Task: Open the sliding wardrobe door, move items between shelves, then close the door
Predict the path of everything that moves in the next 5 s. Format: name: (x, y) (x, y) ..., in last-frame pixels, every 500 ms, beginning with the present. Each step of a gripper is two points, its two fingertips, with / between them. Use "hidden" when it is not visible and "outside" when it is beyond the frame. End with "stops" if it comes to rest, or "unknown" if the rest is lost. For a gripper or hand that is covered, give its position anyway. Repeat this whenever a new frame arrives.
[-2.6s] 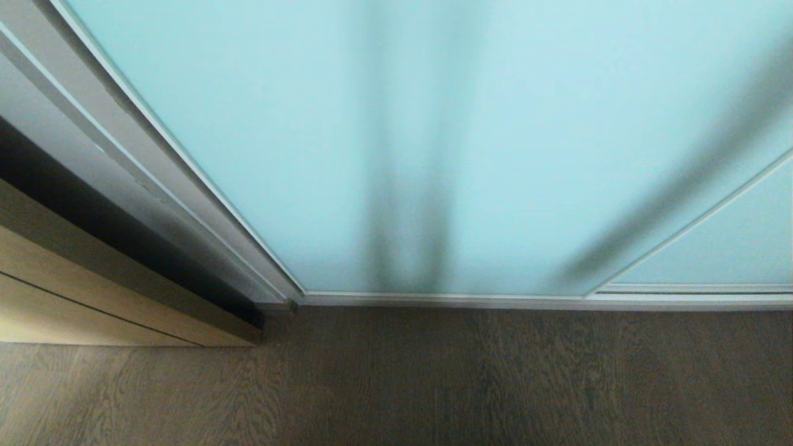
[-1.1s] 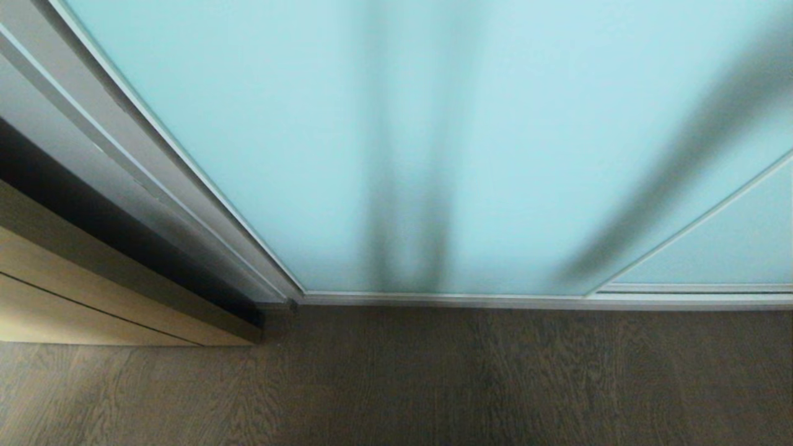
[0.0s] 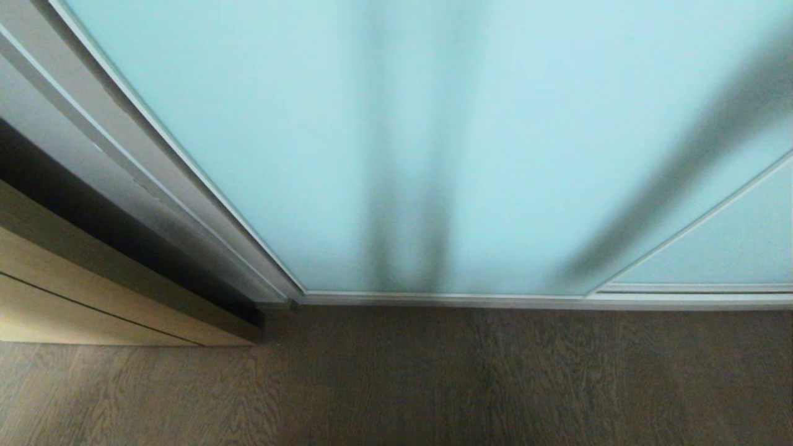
light blue sliding wardrobe door: (449, 126) (449, 126) (449, 126) (449, 126) (449, 126) (479, 128) (523, 132) (542, 133) stops

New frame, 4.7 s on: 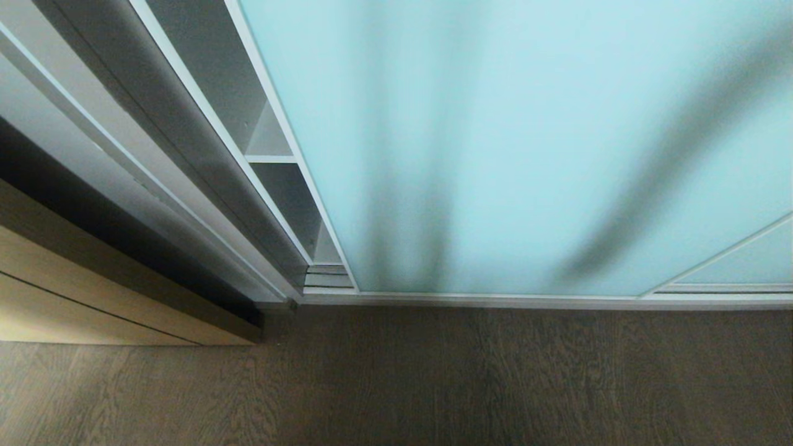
robot's left gripper: outside outside outside outside outside outside outside outside outside outside (12, 120)/(13, 120)

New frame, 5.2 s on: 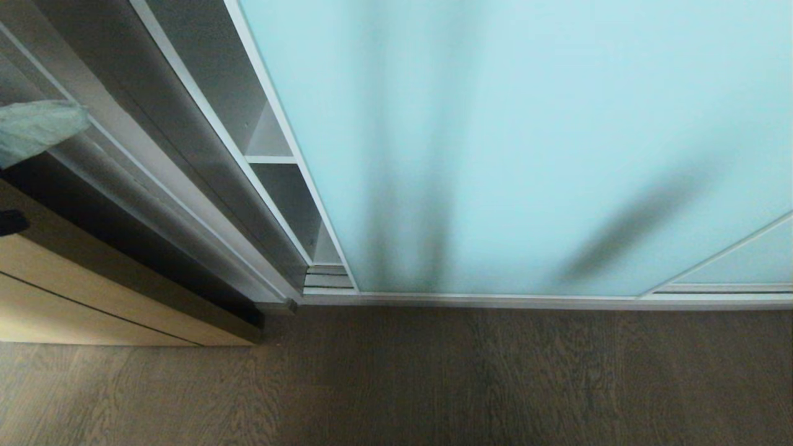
light blue sliding wardrobe door: (545, 134) (545, 134) (545, 134) (554, 134) (592, 141) (624, 148) (655, 155) (686, 162) (715, 179) (734, 193) (746, 207)
robot's left gripper: (72, 105)/(74, 105) (181, 98)/(183, 99) (232, 87)/(234, 87) (287, 109)/(288, 109) (335, 121)/(336, 121) (405, 136)/(406, 137) (452, 143)/(453, 143) (393, 90)/(395, 90) (286, 112)/(287, 113) (132, 201)/(134, 201) (29, 336)/(31, 336)

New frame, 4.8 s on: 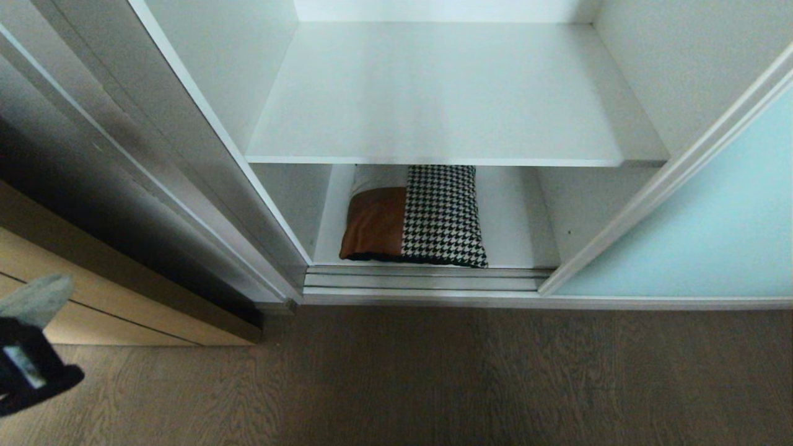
light blue sliding wardrobe door: (743, 203) (751, 212) (759, 220) (766, 228) (766, 228) (766, 228) (766, 228) (766, 228) (766, 228) (766, 233) (769, 258)
robot's left gripper: (66, 275)/(68, 275) outside outside/(0, 434) outside outside stops

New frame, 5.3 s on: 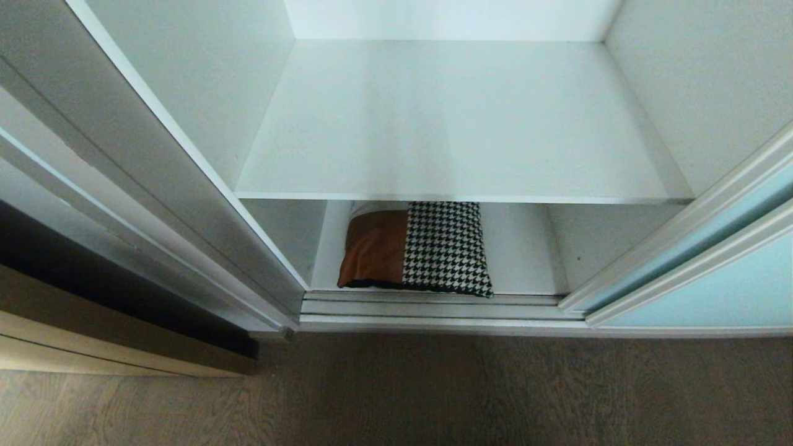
robot's right gripper: outside outside outside outside outside (708, 423)/(709, 423) (620, 376)/(621, 376) (577, 353)/(577, 353) (545, 346)/(546, 346) (536, 337)/(537, 337) (521, 329)/(530, 330)

